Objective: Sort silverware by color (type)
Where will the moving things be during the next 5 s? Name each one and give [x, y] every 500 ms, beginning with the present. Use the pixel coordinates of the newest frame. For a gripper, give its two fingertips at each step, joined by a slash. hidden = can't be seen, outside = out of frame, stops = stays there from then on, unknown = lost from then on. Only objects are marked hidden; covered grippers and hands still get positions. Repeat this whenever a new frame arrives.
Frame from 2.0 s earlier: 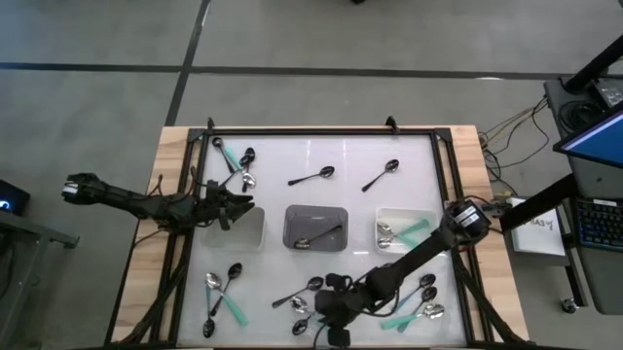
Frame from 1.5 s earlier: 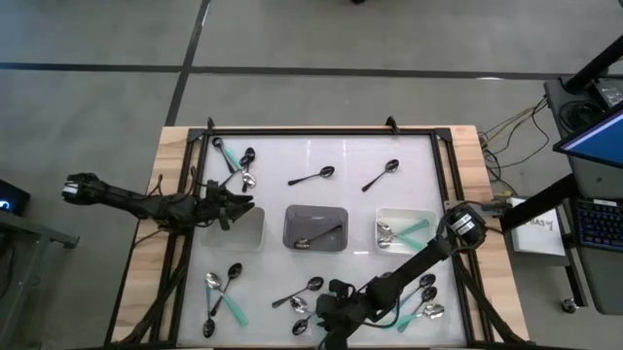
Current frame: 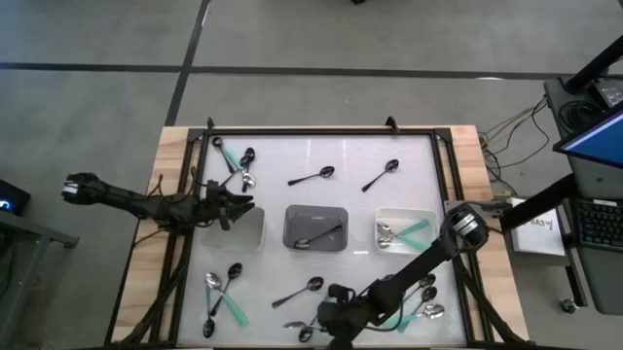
silver spoon with mint handle: [311, 325] [350, 278] [388, 232] [398, 227] [401, 231] [403, 236] stops
black metal spoon: [299, 292] [299, 292] [299, 292] [299, 292] [299, 292] [299, 292] [299, 292] [298, 291] [298, 290] [300, 264] [310, 240]
robot's right gripper: [320, 329]/[320, 328] [352, 271]/[353, 271] [400, 232]/[401, 231] [408, 231]/[410, 229] [383, 249]/[385, 244] [329, 288]/[328, 281] [306, 295]/[304, 289] [301, 289]/[300, 284] [302, 291]/[302, 291] [301, 275]/[301, 275] [319, 227]/[319, 227]

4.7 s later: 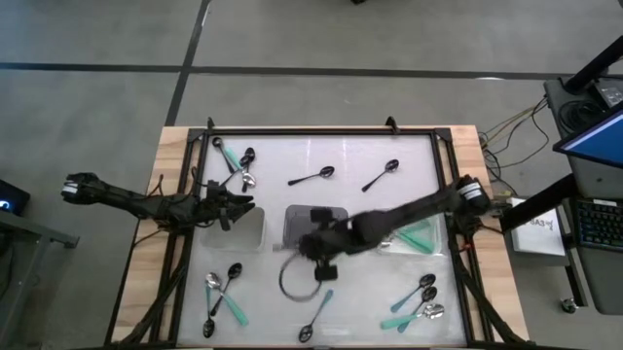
black metal spoon: [302, 247] [316, 235] [317, 240] stops
silver spoon with mint handle: [413, 317] [413, 317] [413, 317] [413, 317] hidden [413, 317] [413, 317] [413, 317] [414, 304] [413, 265] [408, 233]
robot's right gripper: [307, 246]/[307, 246] [325, 227]/[325, 227] [324, 234]/[325, 230] [361, 280]/[361, 276] [392, 303]/[393, 297] [402, 329]/[403, 320] [405, 330]/[404, 321] [403, 327]/[403, 322] [411, 324]/[410, 322] [407, 255]/[407, 252] [400, 226]/[400, 224]

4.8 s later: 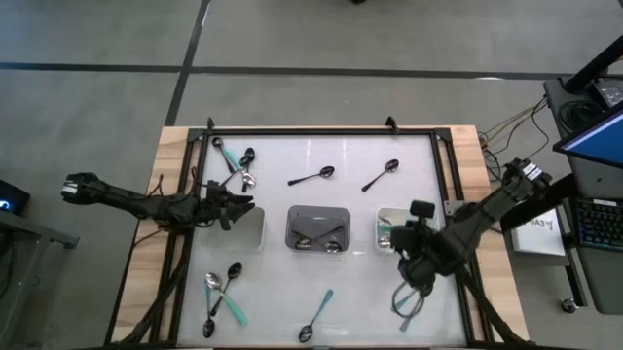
dark spoon with blue handle: [416, 306] [416, 306] [416, 306] [416, 306] [416, 306] [416, 306] [413, 303] [408, 303] [390, 305] [374, 294] [355, 274]
robot's right gripper: [400, 230]/[400, 228] [401, 230]/[403, 225] [400, 254]/[403, 247] [402, 299]/[402, 292] [417, 310]/[414, 303] [419, 307]/[416, 302] [419, 305]/[418, 304] [412, 314]/[412, 314] [382, 308]/[382, 308] [361, 295]/[361, 295] [342, 273]/[342, 273]

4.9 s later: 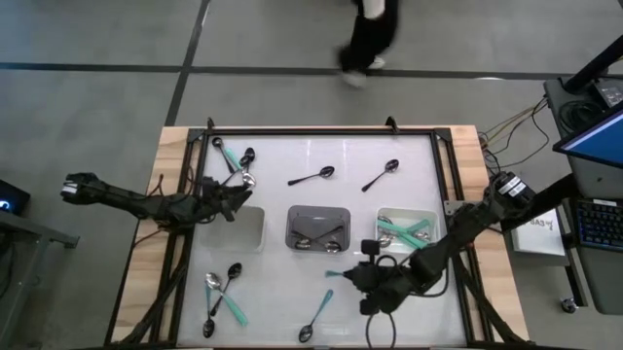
dark spoon with blue handle: [355, 274] [354, 273] [353, 273] [353, 273] [353, 273] [353, 273] [339, 243] [325, 213] [313, 212] [305, 211] [300, 211]
robot's left gripper: [249, 187]/[252, 191] [252, 193]/[255, 198] [254, 195]/[258, 199] [257, 197]/[259, 201] [259, 211]/[256, 216] [263, 213]/[261, 219] [278, 213]/[277, 221] [290, 200]/[296, 210] [297, 196]/[304, 205] [303, 203]/[305, 207] [304, 207]/[305, 207]
robot's right gripper: [344, 275]/[344, 275] [341, 272]/[341, 272] [341, 272]/[341, 272] [341, 273]/[341, 273] [341, 273]/[341, 273] [341, 273]/[341, 273] [328, 257]/[328, 257] [322, 208]/[322, 208] [311, 207]/[311, 207] [307, 208]/[307, 208] [307, 212]/[307, 212]

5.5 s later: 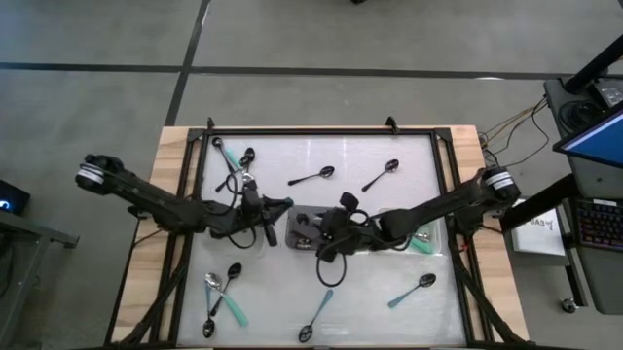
dark spoon with blue handle: [295, 211] [249, 205] hidden [237, 230] [239, 232] hidden hidden hidden [238, 232] stops
dark spoon with blue handle: [413, 290] hidden hidden hidden hidden hidden hidden [364, 272] [332, 246] [311, 239] [309, 236]
robot's left gripper: [292, 201]/[292, 201] [247, 193]/[247, 193] [239, 213]/[239, 213] [236, 215]/[238, 218] [247, 214]/[250, 222] [258, 213]/[261, 220] [270, 219]/[273, 227] [287, 236]/[290, 245] [297, 235]/[301, 244] [298, 233]/[303, 241] [300, 235]/[300, 235]
robot's right gripper: [313, 222]/[316, 216] [352, 269]/[354, 263] [389, 298]/[391, 292] [405, 297]/[406, 291] [411, 296]/[412, 290] [415, 291]/[414, 285] [409, 293]/[409, 293] [355, 268]/[355, 268] [325, 233]/[325, 233] [309, 234]/[309, 234] [308, 232]/[308, 232]

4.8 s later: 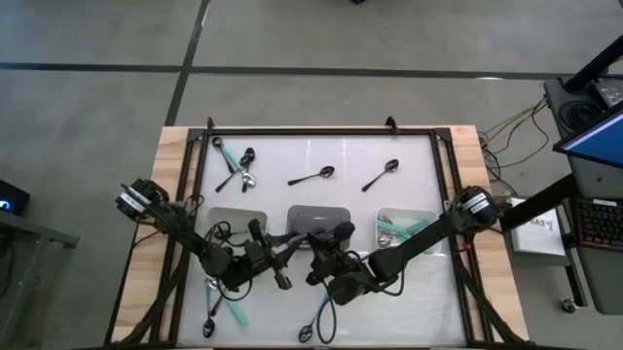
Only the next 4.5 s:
dark spoon with blue handle: [309, 236] [306, 235] [284, 221] [257, 190] [249, 158] [249, 149] hidden [228, 207] [232, 223] [237, 239]
robot's left gripper: [299, 234]/[301, 238] [299, 233]/[299, 233] [276, 209]/[276, 209] [253, 182]/[253, 182] [251, 151]/[251, 151] [270, 139]/[270, 139] [253, 164]/[253, 164] [242, 204]/[242, 204] [245, 218]/[245, 219] [254, 236]/[254, 241]
robot's right gripper: [308, 232]/[308, 232] [306, 235]/[307, 234] [326, 241]/[329, 233] [335, 264]/[337, 255] [333, 260]/[336, 251] [333, 260]/[335, 251] [333, 260]/[335, 251] [334, 265]/[336, 257] [336, 276]/[337, 268] [332, 295]/[330, 287]

